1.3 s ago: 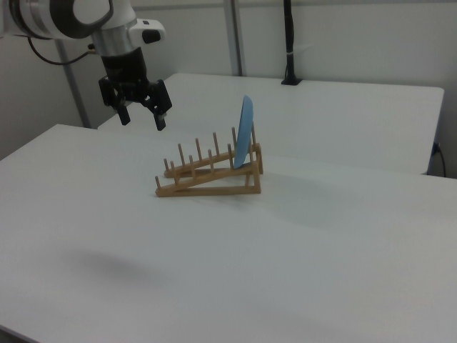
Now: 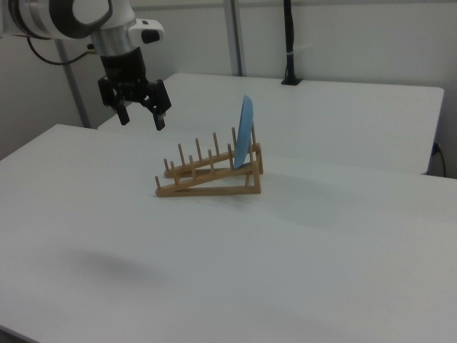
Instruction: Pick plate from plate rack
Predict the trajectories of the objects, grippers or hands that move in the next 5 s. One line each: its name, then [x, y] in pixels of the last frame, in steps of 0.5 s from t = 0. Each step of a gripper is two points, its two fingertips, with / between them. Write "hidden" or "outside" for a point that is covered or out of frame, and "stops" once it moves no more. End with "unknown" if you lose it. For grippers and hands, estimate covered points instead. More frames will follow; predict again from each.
blue plate: [243, 132] [243, 132] [243, 132] [243, 132] [243, 132] [243, 132] [244, 131] [243, 124] [240, 111] [223, 129] [201, 159]
gripper: [159, 128]/[127, 123] [160, 128]/[127, 124] [174, 128]/[139, 127] [209, 109]/[176, 107] [233, 114]/[205, 107] [249, 122]/[225, 115] [250, 126]/[233, 122] [244, 124]/[241, 123] [248, 114]/[245, 114] [245, 100]/[243, 100] [244, 129]/[243, 129]

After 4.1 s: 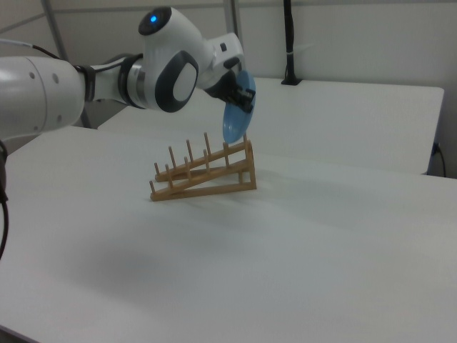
blue plate: [239, 107] [217, 137] [196, 166] [182, 203] [181, 235] [185, 248] [188, 258] stops
gripper: [248, 109]/[246, 108] [244, 104]/[243, 104] [239, 141]/[238, 141] [218, 201]/[217, 201] [223, 238]/[222, 238] [226, 263]/[224, 262] [239, 252]/[220, 247] [224, 188]/[190, 178] [176, 145]/[144, 133] [132, 123]/[101, 110] [162, 119]/[132, 108]

